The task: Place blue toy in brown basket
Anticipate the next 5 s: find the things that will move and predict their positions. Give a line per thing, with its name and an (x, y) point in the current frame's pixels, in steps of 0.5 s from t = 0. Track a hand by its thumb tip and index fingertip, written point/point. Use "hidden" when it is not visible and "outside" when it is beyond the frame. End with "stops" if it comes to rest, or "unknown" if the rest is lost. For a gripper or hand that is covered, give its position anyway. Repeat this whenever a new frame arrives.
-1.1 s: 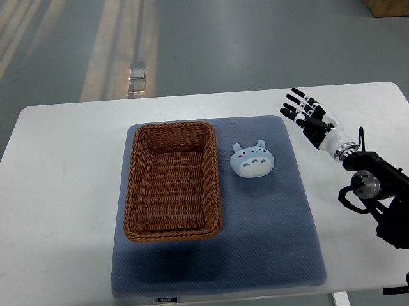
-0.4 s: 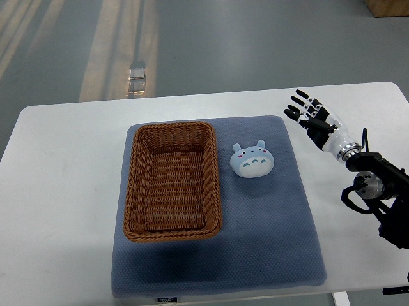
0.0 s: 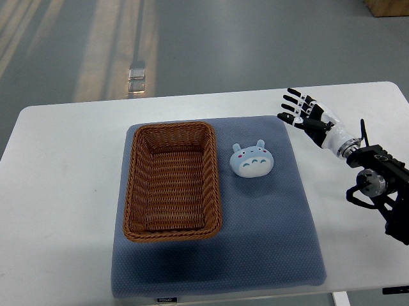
blue plush toy: (252, 161) (252, 161) (252, 161) (252, 160) (251, 152) (240, 147) (208, 149) (176, 151) (165, 149) stops
black and white robot hand: (279, 115)/(289, 90) (261, 131)/(259, 92) (253, 151)/(235, 106) (256, 171)/(233, 132) (253, 160)/(238, 133) (243, 153)/(233, 131) (221, 155)/(206, 124) (199, 156)/(179, 116) (221, 118)/(220, 79) (266, 100)/(283, 77) (272, 110)/(289, 91)

